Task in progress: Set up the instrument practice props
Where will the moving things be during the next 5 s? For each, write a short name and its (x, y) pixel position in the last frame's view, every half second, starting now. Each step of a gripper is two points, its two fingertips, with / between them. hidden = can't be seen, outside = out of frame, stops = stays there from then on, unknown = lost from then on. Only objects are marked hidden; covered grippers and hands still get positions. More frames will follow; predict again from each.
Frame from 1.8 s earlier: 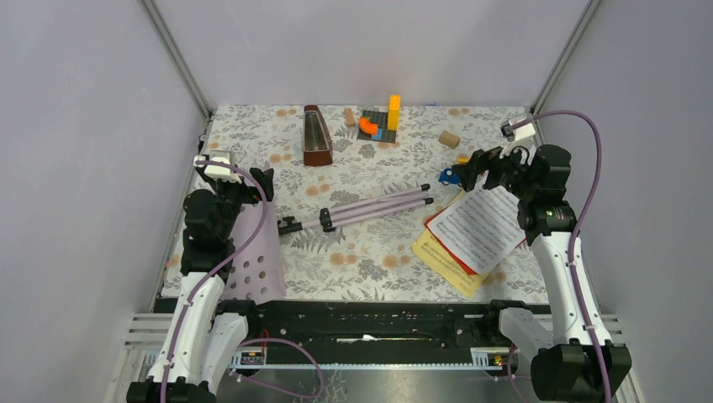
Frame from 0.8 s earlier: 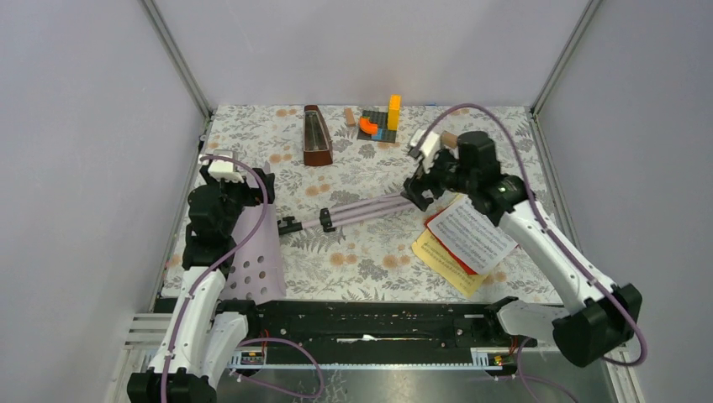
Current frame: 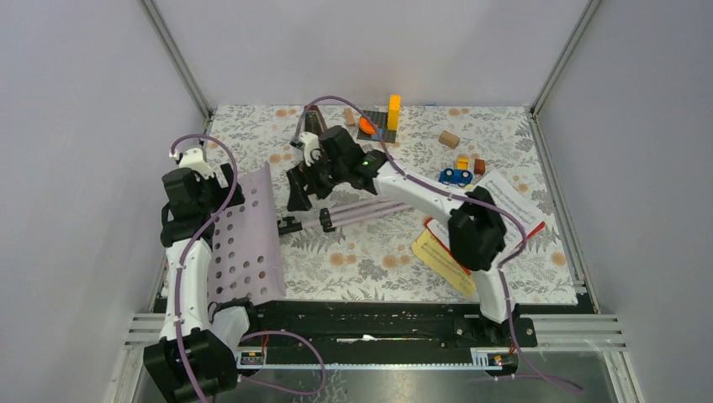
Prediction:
pink perforated music stand: (283, 229) (283, 229) (283, 229) (283, 227) (280, 203) (297, 157) (309, 110) (319, 73) stops
blue and yellow toy car: (457, 173) (457, 173) (457, 173) (457, 173) (457, 173) (457, 173) (458, 162) (459, 153) stops
robot's left gripper: (208, 195)/(240, 187) (206, 191)/(238, 182) (202, 187)/(236, 179) (199, 185)/(234, 177) (191, 153)/(226, 144) (196, 141)/(229, 131) (205, 143)/(234, 131) (229, 142)/(250, 129) (268, 140)/(282, 135) (275, 136)/(286, 137) (291, 122)/(293, 122)
robot's right gripper: (289, 208)/(306, 193) (265, 200)/(284, 195) (260, 205)/(276, 206) (255, 200)/(262, 203) (269, 171)/(277, 173) (298, 120)/(305, 124) (328, 71)/(334, 77) (362, 30)/(364, 37) (369, 29)/(370, 37) stops

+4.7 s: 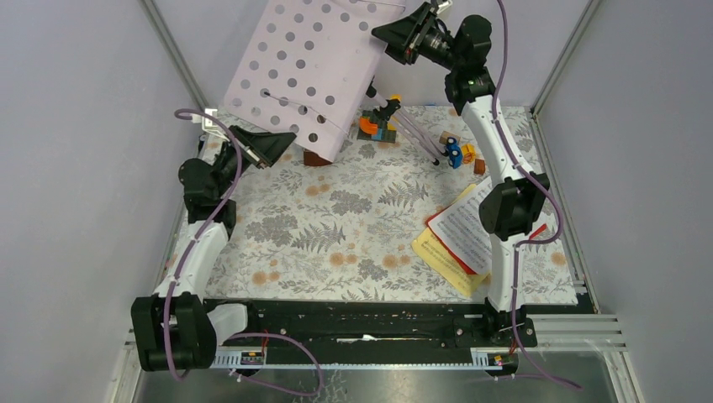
pink perforated music stand: (321, 76) (318, 73) (316, 69) (327, 69) (330, 59) (338, 67) (352, 63) (352, 60) (352, 55) stops
robot's left gripper: (286, 132)/(294, 132) (292, 113)/(293, 113) (285, 91)/(285, 91) (276, 77)/(276, 77) (270, 48)/(270, 48) (280, 61)/(280, 61) (295, 68)/(302, 72) (308, 71)/(308, 71) (307, 63)/(307, 63) (304, 58)/(304, 58) (305, 57)/(305, 57)
robot's right gripper: (373, 30)/(373, 38) (376, 30)/(376, 37) (395, 18)/(394, 24) (391, 57)/(390, 63) (390, 63)/(388, 68) (400, 65)/(397, 70) (413, 61)/(410, 67) (412, 61)/(410, 66) (428, 68)/(424, 75) (419, 121)/(428, 110) (379, 159)/(388, 141)

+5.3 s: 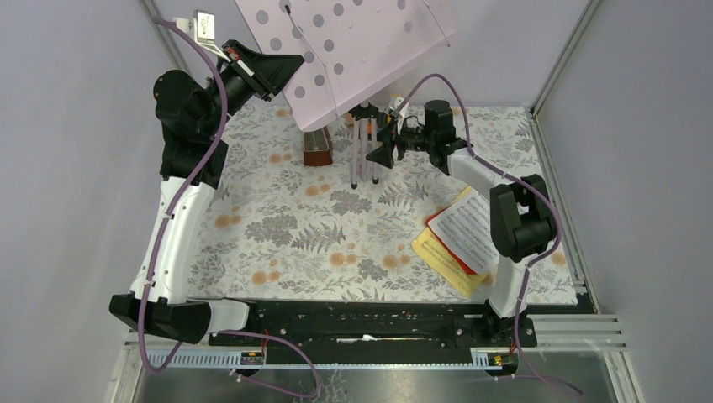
pink perforated music stand: (345, 50) (345, 48) (345, 45) (355, 49) (366, 57) (375, 65) (381, 72) stops
robot's left gripper: (301, 55)/(301, 55) (299, 54)/(299, 54) (299, 44)/(299, 44) (307, 42)/(307, 42) (311, 52)/(311, 52) (316, 62)/(316, 62) (321, 77)/(321, 77) (316, 86)/(328, 95) (308, 110)/(328, 141) (302, 164)/(321, 197) (328, 194)/(342, 217)
robot's right gripper: (366, 157)/(373, 139) (368, 148)/(368, 148) (374, 152)/(375, 150) (383, 161)/(384, 159) (393, 175)/(395, 173) (400, 185)/(401, 183) (402, 194)/(403, 192) stops

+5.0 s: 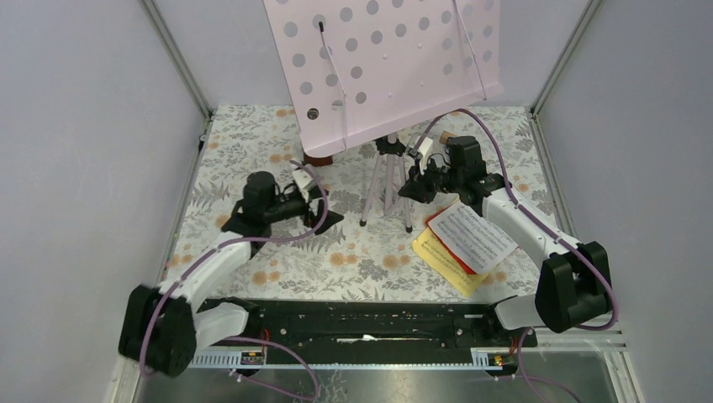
pink perforated music stand: (383, 75) (383, 76) (389, 71) (388, 68) (378, 67) (368, 66) (366, 80) (368, 93) (348, 101) stops
robot's left gripper: (329, 194)/(344, 216) (368, 192)/(379, 211) (377, 192)/(381, 199) (372, 196)/(374, 198) (357, 195)/(359, 198) (349, 205)/(351, 208) (343, 217)/(345, 220) (340, 230)/(341, 233) (336, 221)/(344, 238) (341, 213)/(349, 229) (352, 208)/(353, 210)
robot's right gripper: (400, 193)/(401, 191) (400, 193)/(401, 191) (399, 193)/(400, 191) (396, 194)/(398, 192) (385, 195)/(386, 193) (382, 200)/(383, 198) (384, 210)/(385, 208) (387, 218)/(388, 215) (383, 219)/(384, 217) stops

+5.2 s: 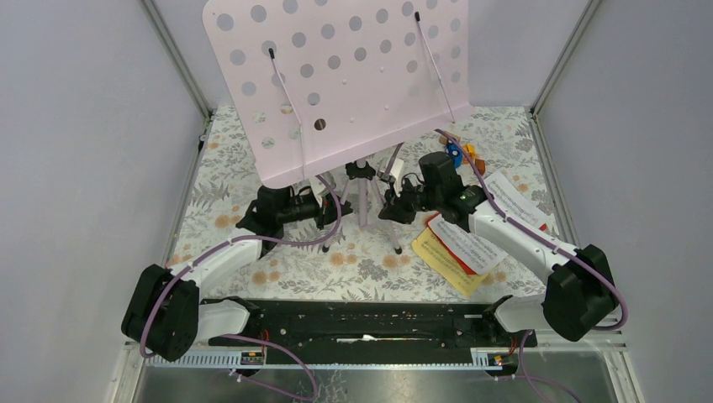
pink perforated music stand: (343, 99) (341, 89) (339, 80) (330, 76) (334, 70) (344, 65) (346, 63) (348, 62) (350, 66) (351, 75) (342, 86)
robot's left gripper: (352, 206)/(353, 209) (350, 190)/(351, 193) (346, 180)/(348, 182) (343, 176)/(345, 178) (346, 168)/(348, 170) (337, 155)/(350, 170) (333, 173)/(348, 188) (341, 188)/(342, 190) (336, 197)/(338, 199) (327, 209)/(329, 211) (321, 218)/(322, 220)
robot's right gripper: (380, 215)/(380, 213) (375, 201)/(376, 199) (370, 189)/(371, 187) (368, 184)/(369, 182) (371, 178)/(373, 175) (372, 177)/(373, 175) (372, 177)/(373, 175) (372, 176)/(374, 174) (377, 184)/(378, 182) (382, 198)/(383, 195) (382, 206)/(383, 203)

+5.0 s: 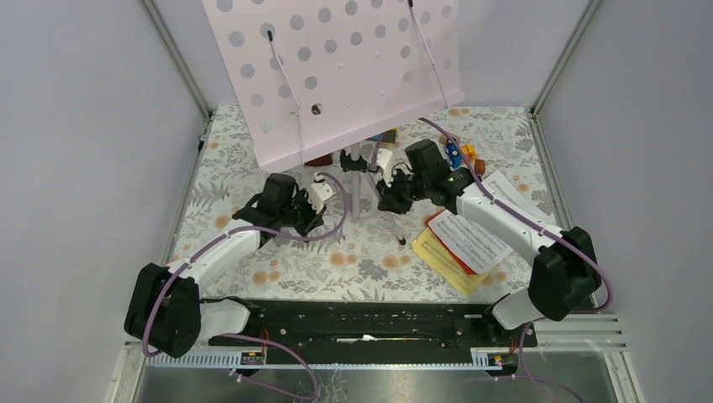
pink perforated music stand: (341, 87) (339, 91) (329, 102) (326, 107) (327, 109) (324, 112) (325, 109) stops
robot's left gripper: (319, 220)/(321, 221) (315, 224)/(316, 226) (314, 232)/(315, 233) (312, 236)/(313, 238) (310, 238)/(311, 240) (309, 240)/(311, 244) (304, 220)/(316, 242) (332, 213)/(334, 218) (336, 214)/(337, 216) (331, 211)/(337, 225) (316, 226)/(326, 247)
robot's right gripper: (382, 208)/(383, 205) (383, 213)/(384, 210) (382, 217)/(383, 215) (384, 224)/(385, 222) (385, 227)/(385, 224) (383, 228)/(383, 226) (382, 227)/(382, 224) (380, 226)/(380, 223) (370, 230)/(374, 216) (366, 219)/(367, 216) (366, 219)/(366, 216)

